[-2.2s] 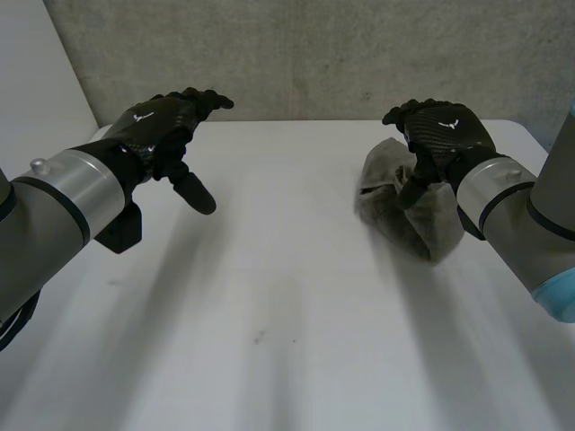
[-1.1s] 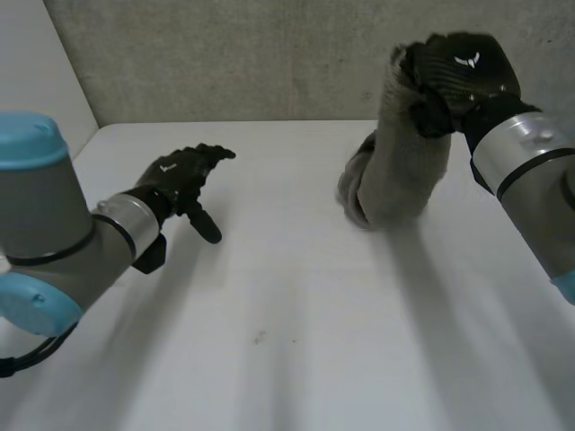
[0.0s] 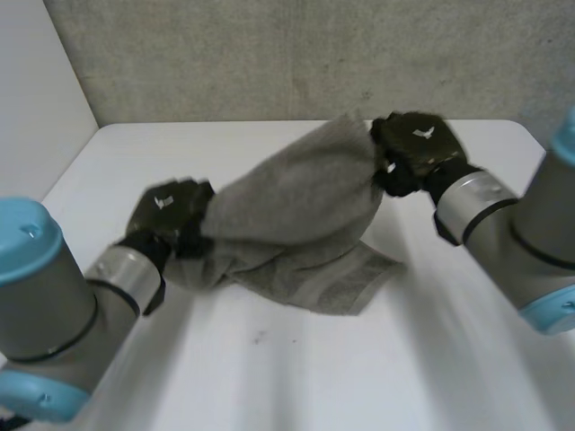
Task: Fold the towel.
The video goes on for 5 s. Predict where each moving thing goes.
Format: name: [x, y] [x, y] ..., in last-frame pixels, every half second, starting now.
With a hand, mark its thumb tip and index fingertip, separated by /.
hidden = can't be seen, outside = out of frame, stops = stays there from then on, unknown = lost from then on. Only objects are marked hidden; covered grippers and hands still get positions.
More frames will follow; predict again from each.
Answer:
gray towel: [289, 224] [262, 289] [262, 290] [262, 291] [253, 268] [241, 238] [228, 233] [216, 235] [217, 248] [204, 277] [200, 283]
left robot hand: [210, 244]/[214, 201] [176, 321]/[191, 233] [212, 245]/[249, 174] [263, 270]/[292, 233] [235, 238]/[256, 208] [189, 188]/[204, 157] [172, 166]/[187, 131] [163, 151]/[179, 112] [159, 163]/[173, 126] [124, 259]/[154, 191] [133, 286]/[178, 221]
right robot hand: [377, 180]/[377, 157] [324, 298]/[291, 223] [393, 272]/[367, 198] [377, 270]/[366, 239] [364, 241]/[353, 205] [356, 206]/[339, 149] [328, 258]/[304, 197] [293, 331]/[263, 271] [297, 311]/[274, 255] [309, 297]/[287, 243] [318, 301]/[294, 245]

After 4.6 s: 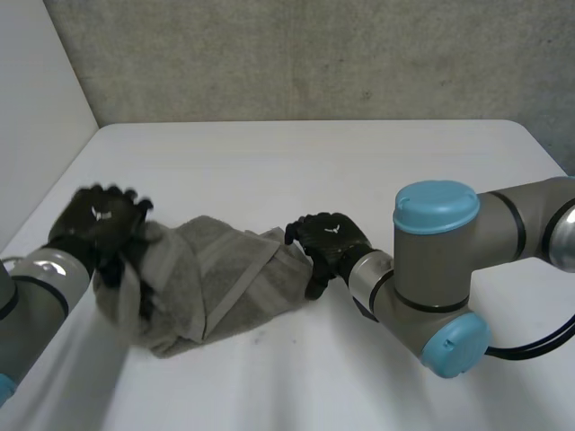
gray towel: [201, 283] [200, 283] [192, 281] [162, 275] [163, 281] [164, 287] [248, 279] [307, 275] [322, 275] [304, 270] [289, 267]
left robot hand: [115, 282]/[149, 207] [137, 287]/[186, 225] [145, 272]/[194, 225] [104, 200]/[113, 168] [96, 233]/[111, 179] [87, 267]/[110, 190] [89, 270]/[112, 191] [129, 278]/[161, 205] [200, 288]/[247, 231] [178, 281]/[202, 233] [157, 279]/[166, 235]
right robot hand: [311, 295]/[288, 242] [320, 303]/[295, 246] [326, 307]/[299, 247] [319, 300]/[290, 243] [304, 308]/[271, 256] [288, 316]/[252, 269] [388, 280]/[365, 244] [445, 263]/[429, 227] [429, 276]/[411, 223] [379, 281]/[357, 230] [339, 281]/[315, 236]

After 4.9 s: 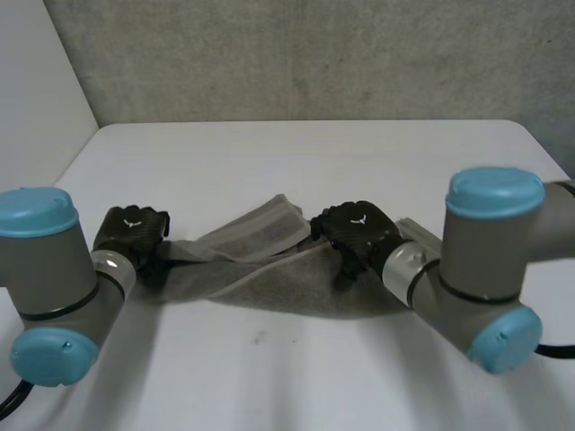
gray towel: [289, 267] [289, 267] [304, 258] [329, 243] [349, 232] [349, 232] [335, 192] [311, 126] [288, 60] [277, 207] [281, 246]
left robot hand: [160, 276]/[166, 235] [148, 290]/[165, 233] [164, 302]/[187, 240] [200, 312]/[224, 253] [229, 318]/[252, 265] [226, 308]/[239, 271] [198, 243]/[208, 215] [154, 143]/[165, 117] [110, 43]/[121, 20] [154, 233]/[166, 207] [159, 276]/[169, 253]
right robot hand: [340, 286]/[314, 236] [336, 264]/[320, 235] [356, 231]/[341, 209] [391, 188]/[374, 165] [419, 157]/[401, 132] [418, 167]/[400, 142] [425, 141]/[408, 116] [437, 90]/[423, 67] [449, 39]/[437, 19] [392, 263]/[369, 224] [396, 276]/[376, 241]

